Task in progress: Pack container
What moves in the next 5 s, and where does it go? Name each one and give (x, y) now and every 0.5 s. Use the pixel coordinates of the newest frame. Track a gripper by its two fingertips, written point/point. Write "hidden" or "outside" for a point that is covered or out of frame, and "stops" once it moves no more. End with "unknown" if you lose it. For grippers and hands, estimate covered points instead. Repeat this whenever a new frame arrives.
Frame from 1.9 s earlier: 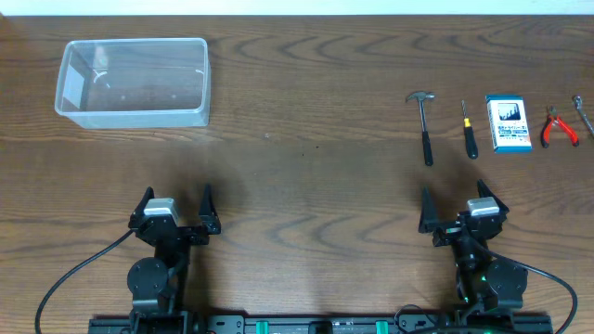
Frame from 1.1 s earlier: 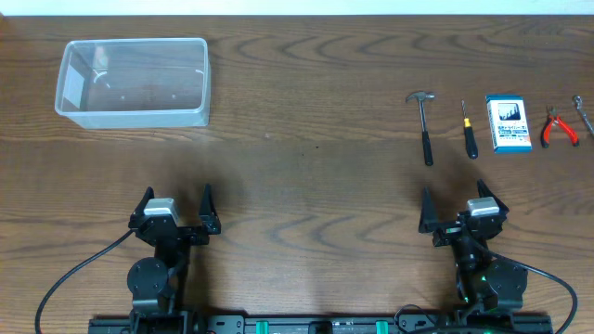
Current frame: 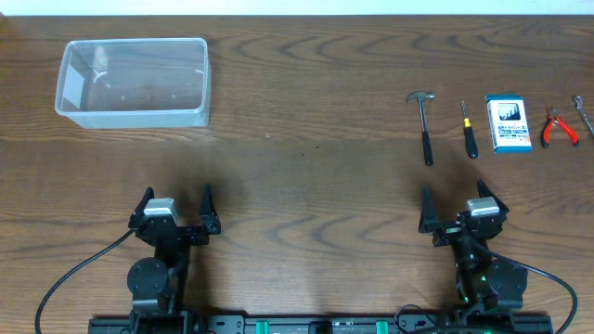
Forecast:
robot's left gripper: (160, 189)/(207, 186) (160, 189)/(207, 186) (170, 187)/(216, 188) (174, 185)/(222, 189) (163, 146)/(213, 144) (138, 90)/(194, 88) (146, 65)/(199, 68) (162, 46)/(211, 51) (172, 49)/(218, 52) (184, 66)/(226, 64) (178, 70)/(221, 67)

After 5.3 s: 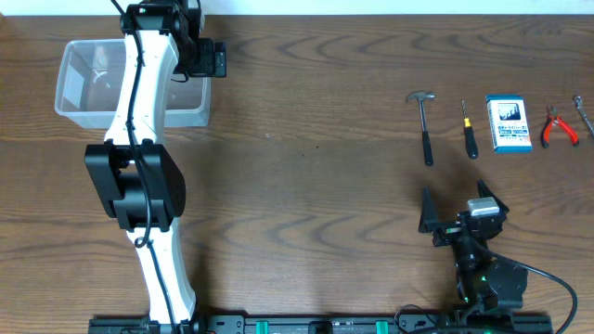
robot's left gripper: (178, 71)/(221, 69) (180, 80)/(222, 79) (182, 79)/(223, 77) (187, 88)/(227, 87) (187, 86)/(227, 85) (187, 86)/(227, 85) (188, 86)/(226, 85) (188, 87)/(226, 86) (188, 88)/(227, 87) (193, 89)/(222, 89) (199, 86)/(216, 86)

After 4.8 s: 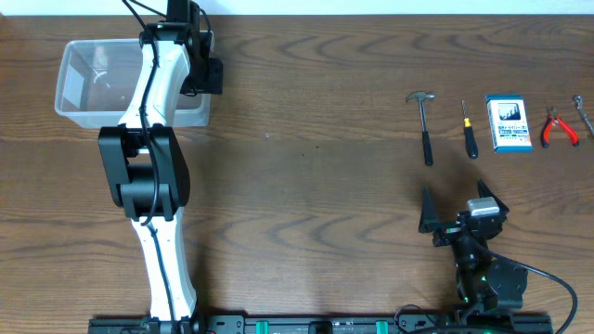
robot's left gripper: (197, 88)/(218, 88) (200, 86)/(215, 86) (204, 86)/(211, 86) (206, 85)/(209, 85) (206, 78)/(207, 78) (205, 76)/(206, 76) (199, 75)/(210, 75) (204, 78)/(206, 78) (193, 78)/(217, 78) stops

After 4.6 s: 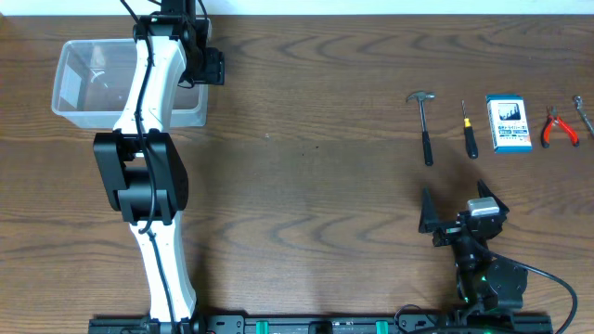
clear plastic container: (131, 83) (131, 83) (131, 83) (131, 83) (131, 83) (131, 83) (134, 83) (150, 83) (155, 83) (178, 86) (201, 89)
robot's left gripper: (190, 77)/(220, 77) (191, 81)/(220, 81) (192, 85)/(221, 84) (198, 91)/(217, 91) (207, 89)/(208, 89) (207, 87)/(208, 87) (212, 87)/(213, 87) (226, 79)/(227, 79) (232, 81)/(233, 81) (252, 84)/(252, 84) (280, 94)/(280, 94)

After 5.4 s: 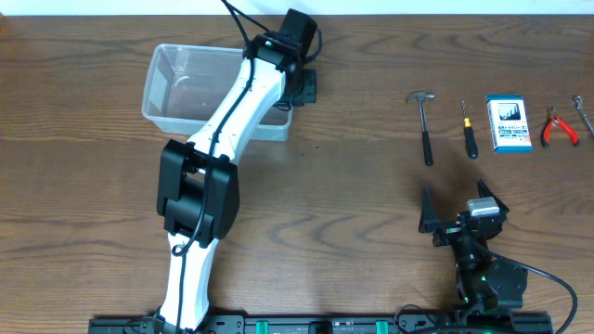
clear plastic container: (220, 92) (234, 93) (239, 93) stops
robot's left gripper: (299, 97)/(300, 97) (308, 90)/(322, 89) (287, 76)/(312, 79) (168, 18)/(221, 23) (99, 64)/(148, 58) (142, 86)/(185, 88) (159, 99)/(190, 100) (175, 101)/(176, 101) (175, 98)/(176, 98) (168, 74)/(169, 74) (148, 72)/(181, 71)

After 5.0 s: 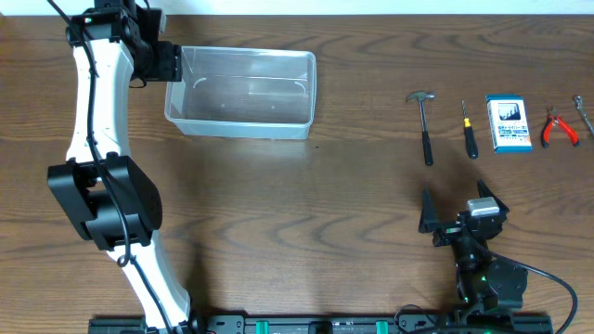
robot's left gripper: (148, 72)/(181, 71) (155, 86)/(186, 85) (166, 98)/(187, 97) (177, 102)/(178, 102) (186, 101)/(187, 101) (188, 102)/(189, 102) (183, 88)/(183, 88) (156, 86)/(197, 82) (105, 51)/(151, 40) (80, 55)/(131, 41) (83, 61)/(133, 47)
robot's right gripper: (425, 188)/(476, 181) (425, 188)/(476, 181) (425, 188)/(476, 181) (425, 188)/(476, 181) (425, 188)/(476, 181) (425, 188)/(476, 181) (425, 188)/(476, 181) (425, 188)/(476, 181) (425, 188)/(476, 181) (419, 189)/(469, 178) (406, 195)/(451, 173)

